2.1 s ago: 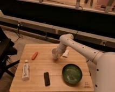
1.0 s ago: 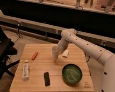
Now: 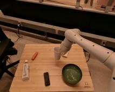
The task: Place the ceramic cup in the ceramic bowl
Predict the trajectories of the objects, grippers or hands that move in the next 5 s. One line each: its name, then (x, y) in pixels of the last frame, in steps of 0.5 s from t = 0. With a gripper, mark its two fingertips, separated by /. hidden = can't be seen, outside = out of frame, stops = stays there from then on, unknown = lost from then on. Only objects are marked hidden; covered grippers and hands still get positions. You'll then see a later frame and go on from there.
white ceramic cup: (57, 54) (58, 54) (60, 54) (61, 55) (62, 55) (64, 55) (65, 56) (66, 57) (67, 58) (67, 59) (68, 59)
robot's right gripper: (60, 56)/(60, 56) (61, 57)/(61, 56) (63, 57)/(62, 57) (64, 58)/(64, 57) (65, 58)/(65, 58) (67, 59)/(67, 58) (68, 60)/(68, 59) (69, 61)/(69, 60) (70, 61)/(69, 61) (70, 62)/(70, 61) (71, 63)/(71, 62)

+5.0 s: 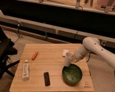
white ceramic cup: (68, 59) (69, 60) (69, 61) (70, 61) (70, 62) (71, 62) (71, 63) (71, 63) (72, 64) (72, 64) (72, 64)
robot's right gripper: (71, 63)/(71, 62) (72, 64)/(71, 63) (72, 64)/(72, 63) (73, 65)/(72, 64) (73, 65)/(73, 65) (74, 66)/(73, 65) (74, 67)/(74, 66) (74, 67)/(74, 66) (75, 69)/(73, 65) (76, 70)/(73, 64) (77, 71)/(73, 63)

